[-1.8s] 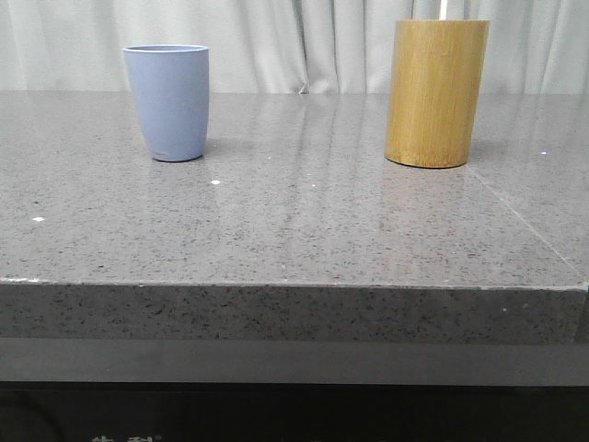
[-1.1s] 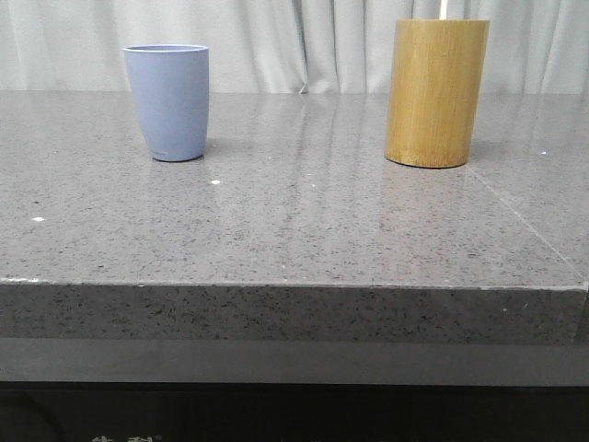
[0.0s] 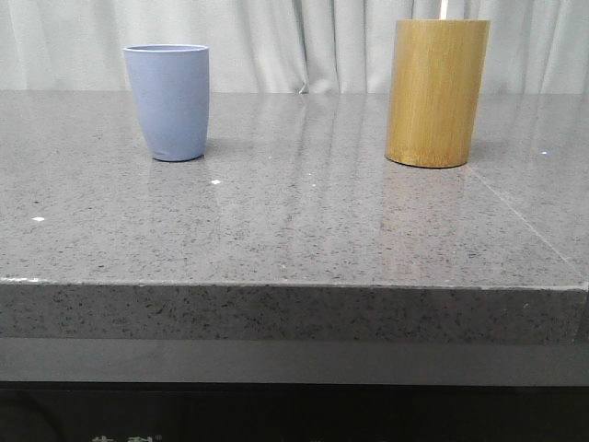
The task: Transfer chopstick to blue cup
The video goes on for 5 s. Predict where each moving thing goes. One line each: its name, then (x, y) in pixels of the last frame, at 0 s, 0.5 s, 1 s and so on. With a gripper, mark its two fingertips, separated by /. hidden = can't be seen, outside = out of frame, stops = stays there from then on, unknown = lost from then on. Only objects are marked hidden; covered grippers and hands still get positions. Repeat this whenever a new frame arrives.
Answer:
blue cup: (169, 101) (169, 101) (169, 101) (169, 101) (169, 101) (169, 101) (170, 94) (206, 71) (302, 79) (306, 95) (303, 103)
black gripper: outside outside outside outside outside (106, 56)/(155, 56) (129, 67)/(142, 66) (162, 37)/(177, 38) (263, 47)/(277, 49) (267, 62)/(287, 64) (260, 54)/(295, 56)

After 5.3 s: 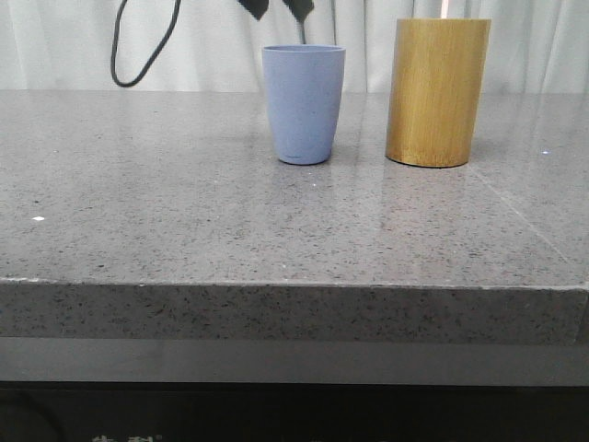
pink chopstick: (442, 35) (442, 35) (442, 35) (442, 35) (442, 35) (442, 35) (439, 33) (442, 21) (456, 9) hidden (306, 18)

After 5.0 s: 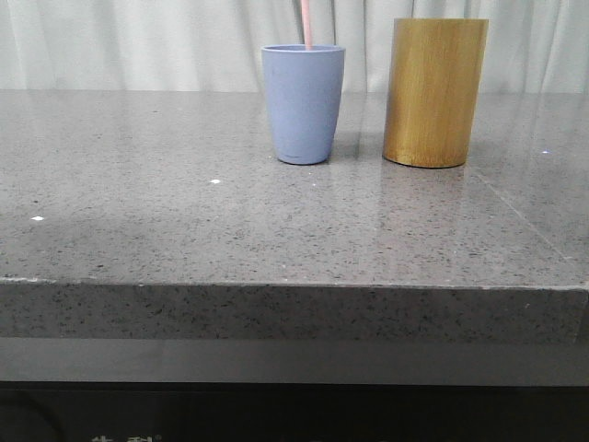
pink chopstick: (306, 18) (295, 29) (277, 35) stops

